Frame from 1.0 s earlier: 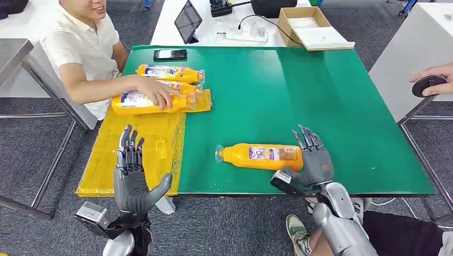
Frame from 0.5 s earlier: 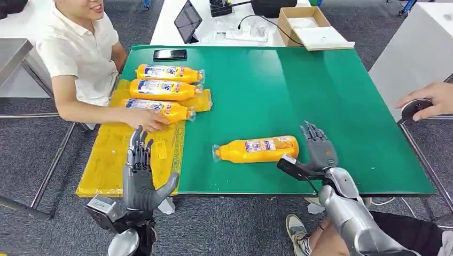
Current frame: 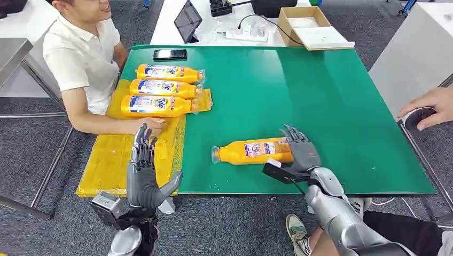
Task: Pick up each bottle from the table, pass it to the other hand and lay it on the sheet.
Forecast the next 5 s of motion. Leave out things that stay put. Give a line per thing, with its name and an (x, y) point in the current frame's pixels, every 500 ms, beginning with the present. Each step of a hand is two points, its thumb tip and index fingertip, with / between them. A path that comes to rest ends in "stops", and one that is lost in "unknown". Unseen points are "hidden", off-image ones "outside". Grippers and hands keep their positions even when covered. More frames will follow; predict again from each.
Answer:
orange detergent bottle: (256, 151) (255, 151) (254, 151) (250, 148) (231, 137) (214, 135) (169, 158) (156, 166) (143, 167) (139, 160) (133, 147)
round black and white device: (419, 118) (401, 117) (429, 120) (452, 123) hidden hidden hidden hidden hidden hidden hidden
left robot hand: (180, 173)/(156, 138) (181, 171)/(157, 138) (182, 170)/(159, 137) (181, 169)/(159, 137) (178, 171)/(157, 144) (195, 187)/(175, 152) (202, 189)/(177, 149) (196, 183)/(174, 147) (187, 181)/(170, 144) (179, 177)/(168, 147) (171, 161)/(160, 139)
right robot hand: (275, 165)/(280, 129) (268, 163)/(273, 131) (271, 162)/(276, 135) (270, 162)/(274, 138) (247, 162)/(254, 133) (222, 163)/(236, 130) (187, 184)/(193, 148) (179, 189)/(178, 155) (173, 196)/(173, 154) (173, 213)/(181, 161) (185, 235)/(188, 180)
human hand on the left: (160, 120)/(166, 124) (157, 125)/(163, 129) (131, 120)/(136, 125) (109, 115)/(115, 121) (108, 114)/(114, 120) (108, 116)/(112, 121) stops
human hand on the right: (418, 128)/(399, 116) (398, 126)/(388, 113) (425, 130)/(417, 119) (447, 134)/(441, 124) outside outside outside outside outside outside outside

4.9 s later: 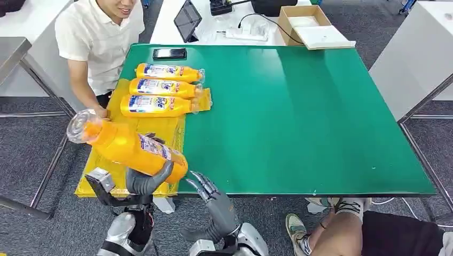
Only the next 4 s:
orange detergent bottle: (130, 148) (145, 141) (156, 142) (166, 143) (169, 146) stops
left robot hand: (171, 162)/(161, 140) (174, 158)/(153, 134) (173, 157)/(156, 133) (172, 156)/(159, 132) (172, 162)/(170, 129) (175, 166)/(179, 127) (174, 161)/(170, 123) (160, 148)/(140, 125) (192, 187)/(164, 153)
right robot hand: (184, 234)/(186, 179) (190, 239)/(194, 183) (194, 234)/(197, 180) (199, 229)/(200, 177) (207, 226)/(210, 175) (214, 222)/(219, 173) (221, 216)/(227, 170) (243, 195)/(263, 158) (273, 175)/(314, 156)
human hand on the left: (107, 113)/(110, 120) (107, 114)/(110, 120) (107, 114)/(110, 120) (106, 114)/(109, 119) (103, 98)/(105, 103) (120, 63)/(123, 67) (164, 27)/(169, 26) (186, 30)/(189, 25) (188, 32)/(191, 25)
human hand on the right: outside outside outside (384, 245)/(420, 236) (409, 243)/(432, 232) (428, 243)/(440, 229) outside outside outside

